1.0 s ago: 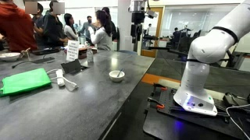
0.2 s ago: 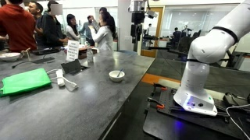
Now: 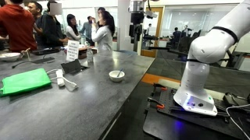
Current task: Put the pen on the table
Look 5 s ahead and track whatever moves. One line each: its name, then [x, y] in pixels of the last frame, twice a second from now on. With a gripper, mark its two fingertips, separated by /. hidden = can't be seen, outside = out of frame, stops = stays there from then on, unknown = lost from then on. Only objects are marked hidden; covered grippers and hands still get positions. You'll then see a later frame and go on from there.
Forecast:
gripper: [137, 41]/[132, 43] [135, 49]/[126, 51] [129, 59]/[119, 60] [126, 66]/[116, 66] [123, 71]/[115, 70] [122, 72]/[114, 72] [120, 73]/[115, 73] [121, 73]/[116, 73] [120, 75]/[118, 75] [119, 75]/[118, 75] [118, 70]/[117, 70]

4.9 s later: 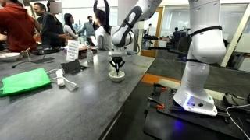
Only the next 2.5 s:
blue pen: [118, 70] [126, 67] [129, 70] [131, 73] [130, 75] [129, 77]
gripper: [118, 71]/[117, 71] [125, 67]/[124, 67] [132, 70]/[131, 70] [133, 72]/[130, 73] [130, 65]/[123, 66] [127, 57]/[118, 58]

